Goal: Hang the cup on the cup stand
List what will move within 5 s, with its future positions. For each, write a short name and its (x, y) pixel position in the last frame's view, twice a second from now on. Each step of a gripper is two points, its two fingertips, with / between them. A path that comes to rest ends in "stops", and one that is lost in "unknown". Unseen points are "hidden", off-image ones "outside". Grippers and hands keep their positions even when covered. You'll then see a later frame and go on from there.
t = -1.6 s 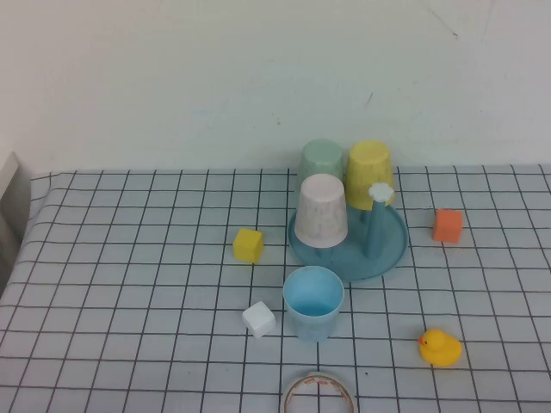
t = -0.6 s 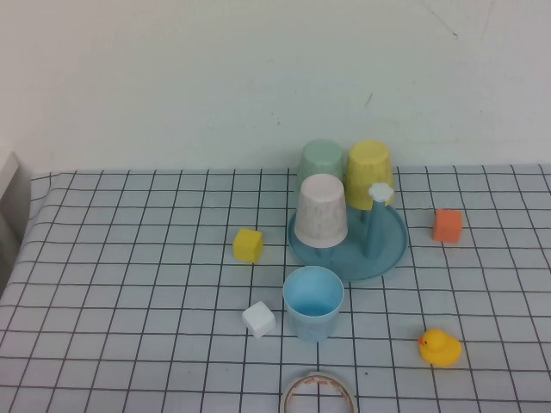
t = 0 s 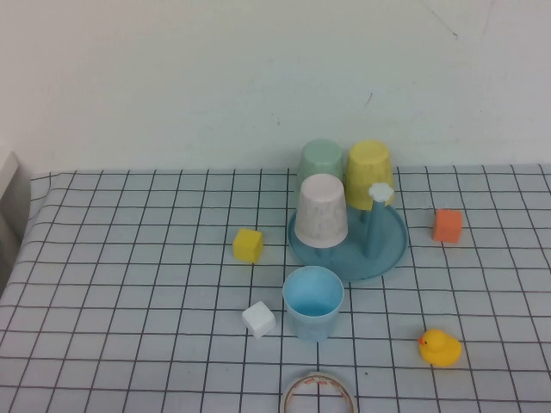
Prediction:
light blue cup: (313, 303) (313, 303) (313, 303) (313, 303) (313, 303) (313, 303) (313, 303) (313, 303) (310, 297) (302, 283) (294, 269)
robot's left gripper: outside outside outside outside outside (30, 381)/(30, 381) (29, 361)/(29, 361) (29, 356)/(29, 356) (29, 356)/(29, 356) (28, 353)/(28, 353) (40, 347)/(40, 347)
robot's right gripper: outside outside outside outside outside (467, 300)/(467, 300) (335, 280)/(341, 276) (327, 299)/(349, 288) (324, 304)/(345, 298) (332, 300)/(333, 300) (316, 259)/(318, 259)

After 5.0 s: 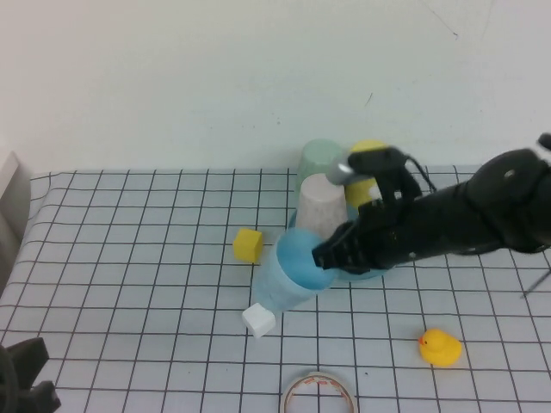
light blue cup: (294, 269) (308, 255) (323, 240) (337, 225) (338, 226) (339, 227) (344, 224) (349, 221) (384, 187) (403, 206) (385, 251)
robot's left gripper: (40, 347)/(40, 347) (84, 303)/(84, 303) (100, 298)/(100, 298) (197, 352)/(212, 316) (215, 301)/(230, 260) (141, 225)/(182, 243) (172, 213)/(193, 251) (249, 247)/(279, 261) (333, 295)/(359, 279) (297, 294)/(320, 248) (285, 284)/(300, 229)
robot's right gripper: (316, 259)/(318, 259) (352, 213)/(354, 212) (362, 237)/(364, 236) (365, 191)/(366, 190) (364, 188)/(365, 186) (363, 188)/(364, 186) (371, 184)/(372, 182) (374, 182)/(375, 180) (426, 139)/(428, 137) (435, 148)/(436, 146) (408, 213)/(409, 211)

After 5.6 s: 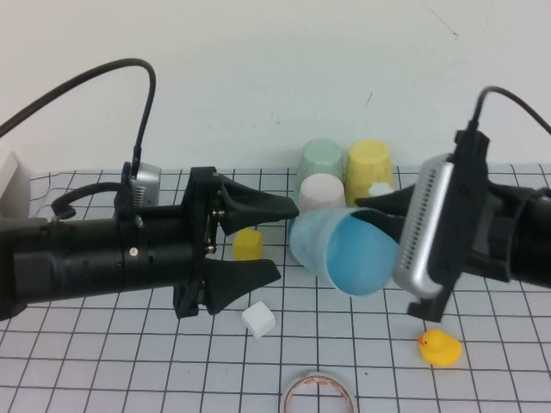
light blue cup: (344, 250) (298, 238) (290, 240) (284, 241) (279, 242) (272, 243) (259, 234) (256, 166) (315, 155) (366, 152) (396, 165)
robot's left gripper: (281, 266)/(296, 210) (269, 259)/(282, 202) (267, 257)/(277, 198) (264, 253)/(277, 199) (263, 247)/(277, 196) (256, 245)/(273, 201) (243, 241)/(265, 202) (227, 107)/(264, 101) (309, 81)/(347, 109) (373, 111)/(397, 142) (407, 133)/(430, 165)
robot's right gripper: (356, 211)/(356, 209) (305, 199)/(306, 196) (289, 204)/(289, 201) (272, 216)/(272, 212) (268, 220)/(268, 215) (255, 243)/(252, 217) (252, 251)/(250, 206) (328, 146)/(342, 118) (403, 226)/(403, 226) (426, 238)/(426, 238) (431, 237)/(431, 237)

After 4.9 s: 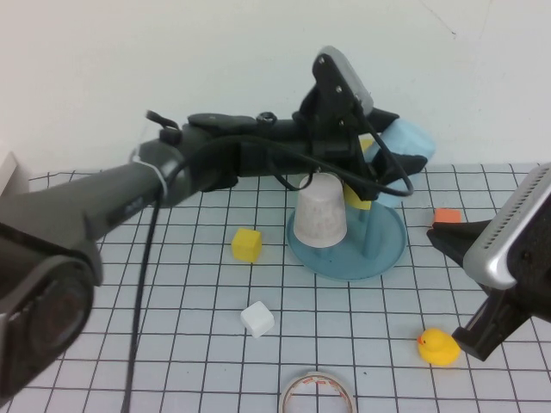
light blue cup: (396, 161) (394, 182) (385, 195) (376, 207) stops
robot's left gripper: (405, 126)/(428, 159) (403, 151)/(426, 181) (400, 156)/(423, 186) (393, 154)/(422, 186) (394, 52)/(398, 57) (247, 47)/(247, 47) (141, 60)/(141, 60) outside (39, 304)/(39, 304) (55, 336)/(55, 336) (65, 357)/(65, 357)
robot's right gripper: (431, 237)/(431, 237) (431, 237)/(431, 237) (431, 237)/(431, 237) (430, 237)/(430, 237) (464, 207)/(464, 207) outside outside outside outside outside outside

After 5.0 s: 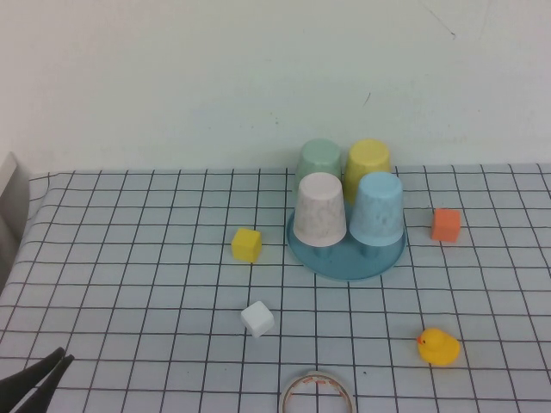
robot's left gripper: (65, 357)/(65, 357) outside outside outside outside stops

